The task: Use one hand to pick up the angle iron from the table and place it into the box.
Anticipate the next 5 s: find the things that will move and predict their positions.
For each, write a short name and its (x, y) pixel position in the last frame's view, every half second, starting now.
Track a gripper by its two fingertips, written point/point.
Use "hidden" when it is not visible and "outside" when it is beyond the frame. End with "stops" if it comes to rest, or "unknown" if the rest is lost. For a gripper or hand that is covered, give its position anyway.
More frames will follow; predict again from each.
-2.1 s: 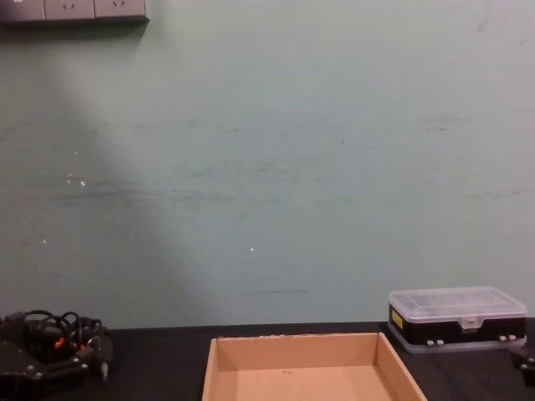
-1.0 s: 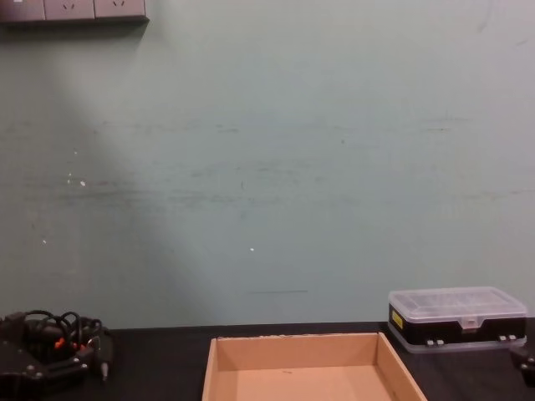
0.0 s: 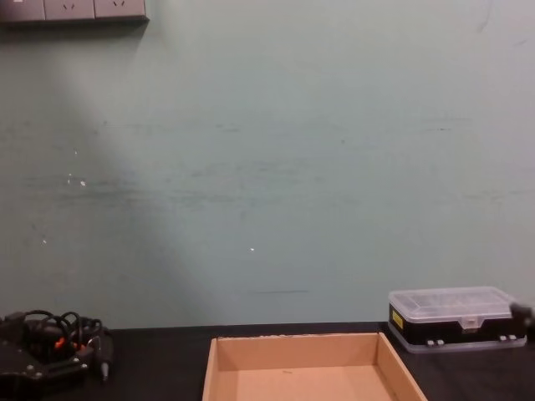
robot's right gripper: (517, 315)/outside (519, 270)/outside (521, 329)/(519, 264) outside/(491, 344) outside outside outside outside outside outside outside

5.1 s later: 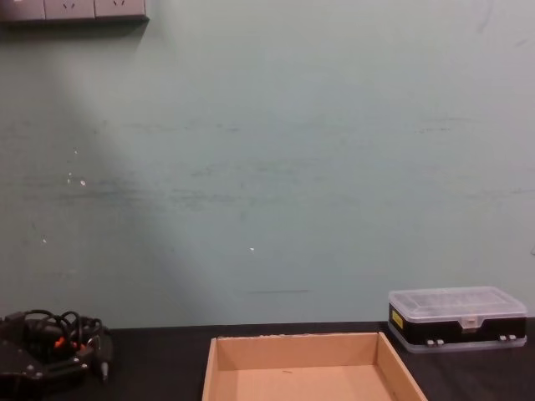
silver angle iron bracket: hidden hidden hidden (391, 346) (359, 315) (342, 329) (342, 362) (345, 378) stops
robot's right gripper: outside outside outside (387, 335)/(388, 307) (356, 320)/(365, 297) (338, 334)/(349, 314) (335, 357)/(346, 335) (328, 365)/(349, 326) (333, 312)/(360, 270) (376, 293)/(395, 244) (399, 375)/(395, 306)

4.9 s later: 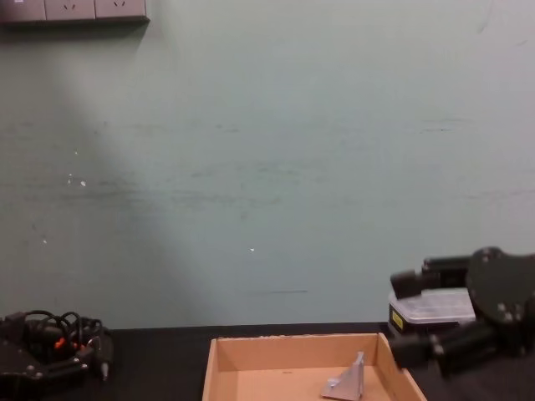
robot's right gripper: (396, 353)/(396, 289) outside/(399, 377) outside outside outside outside outside outside outside outside (342, 377)/(343, 347)

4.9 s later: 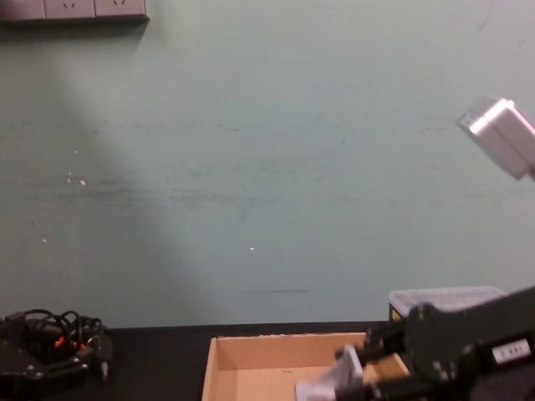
silver angle iron bracket: (333, 386) (344, 358) (360, 389) (379, 399) stops
robot's right gripper: (343, 399)/(342, 367) (350, 365)/(358, 338) outside/(370, 373) outside/(375, 369) (362, 399)/(379, 340) (360, 334)/(385, 284) (370, 319)/(378, 263) outside/(376, 354) outside outside outside

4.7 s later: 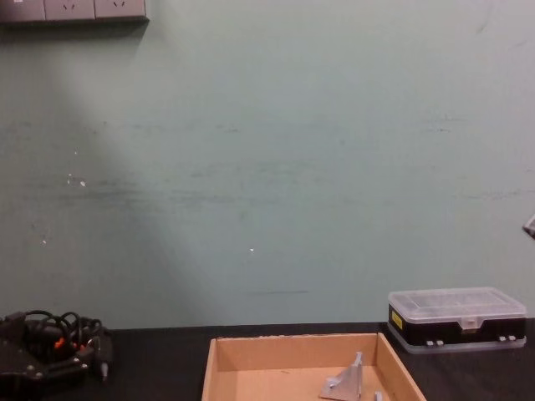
silver angle iron bracket: hidden hidden hidden hidden hidden hidden hidden (298, 353) (284, 368) hidden (293, 399)
robot's right gripper: outside outside outside outside outside outside (341, 398)/(343, 366) (299, 340)/(314, 317) (283, 366)/(300, 343) (277, 386)/(298, 354) (276, 381)/(311, 331)

